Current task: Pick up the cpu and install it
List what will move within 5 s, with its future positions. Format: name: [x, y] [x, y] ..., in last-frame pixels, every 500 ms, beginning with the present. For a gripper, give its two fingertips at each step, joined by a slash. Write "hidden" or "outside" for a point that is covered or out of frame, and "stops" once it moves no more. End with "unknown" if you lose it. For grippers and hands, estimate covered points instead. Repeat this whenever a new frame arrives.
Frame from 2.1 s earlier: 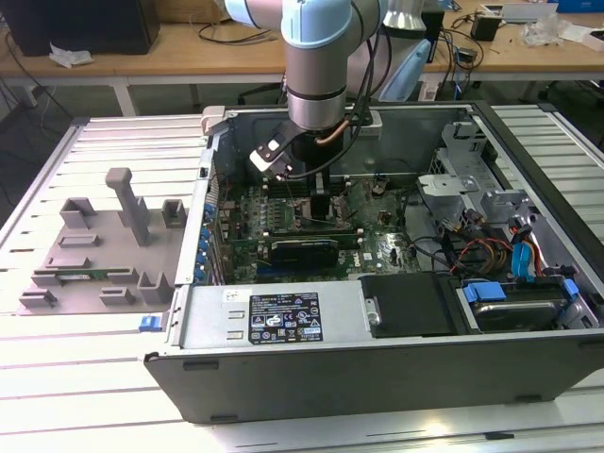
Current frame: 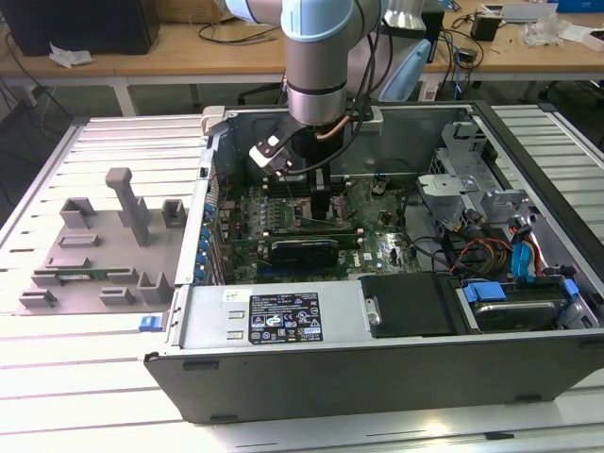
gripper: [319, 221]/[317, 200] [319, 220]/[317, 199] [319, 218]/[317, 202] [318, 214]/[317, 206] [318, 210]/[318, 210] [318, 211]/[318, 211] [318, 213]/[318, 213] [318, 213]/[318, 213] [318, 213]/[318, 212] [318, 209]/[318, 208] [318, 202]/[318, 201]

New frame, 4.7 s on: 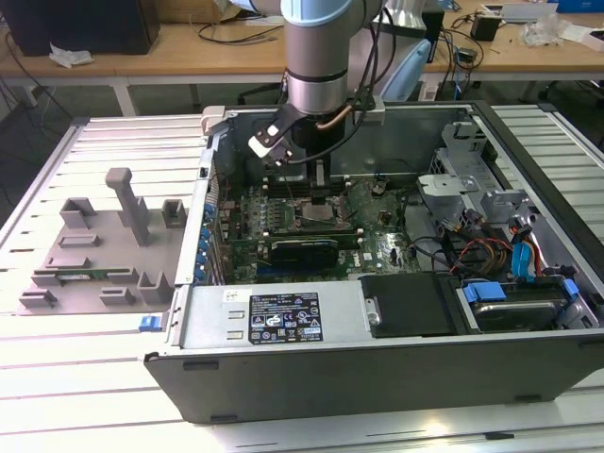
gripper: [318, 206]/[318, 206] [318, 200]/[318, 200] [319, 198]/[319, 198] [319, 198]/[319, 198] [319, 198]/[319, 197] [319, 197]/[319, 197] [319, 194]/[319, 194] [319, 191]/[319, 191] [319, 188]/[319, 188] [319, 184]/[319, 184] [320, 180]/[320, 180]

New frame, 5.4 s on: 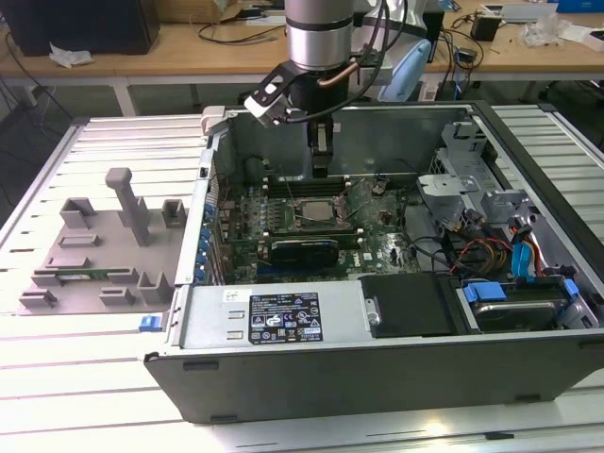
gripper: [320, 180]/[320, 179] [321, 179]/[321, 179] [327, 179]/[327, 179] [334, 179]/[334, 179] [344, 179]/[344, 178] [355, 178]/[355, 178] [364, 178]/[364, 178] [372, 178]/[372, 178] [380, 178]/[380, 177] stops

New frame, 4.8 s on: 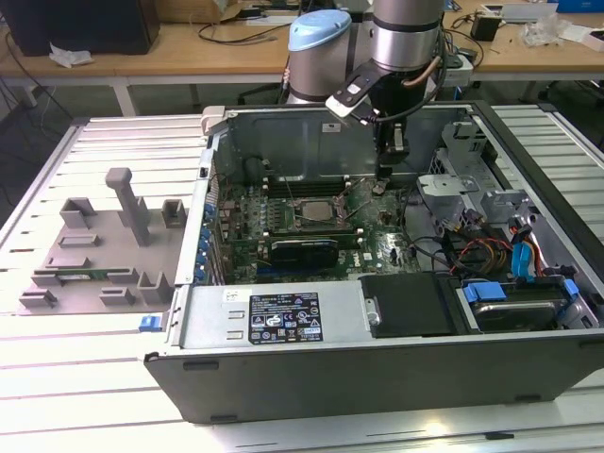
metal CPU socket load plate: [354, 198] [354, 198] [354, 198] [354, 198] [354, 198] [354, 198] [354, 198] [351, 197] [347, 195] [342, 195] [336, 197]
gripper: [382, 179]/[382, 178] [383, 181]/[383, 181] [384, 184]/[384, 184] [382, 190]/[382, 189] [381, 192]/[381, 191] [377, 193]/[377, 192] [377, 193]/[377, 192] [374, 193]/[374, 193] [369, 193]/[369, 193] [357, 193]/[357, 192] [345, 192]/[345, 191]

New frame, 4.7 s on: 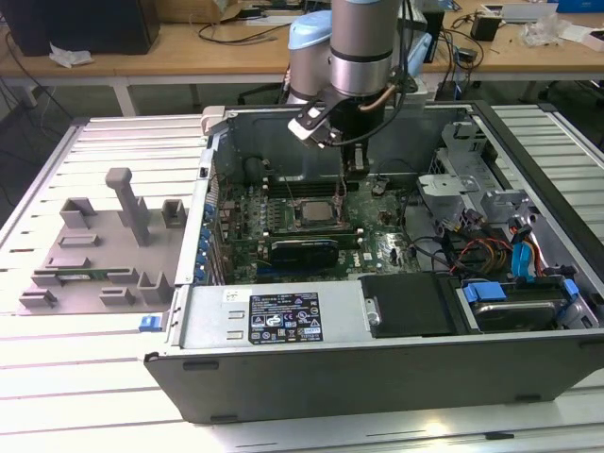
metal CPU socket load plate: [340, 194] [334, 199] [328, 204] [322, 209] stops
gripper: [350, 192]/[350, 192] [339, 191]/[339, 191] [337, 192]/[337, 192] [331, 198]/[331, 197] [325, 199]/[325, 199] stops

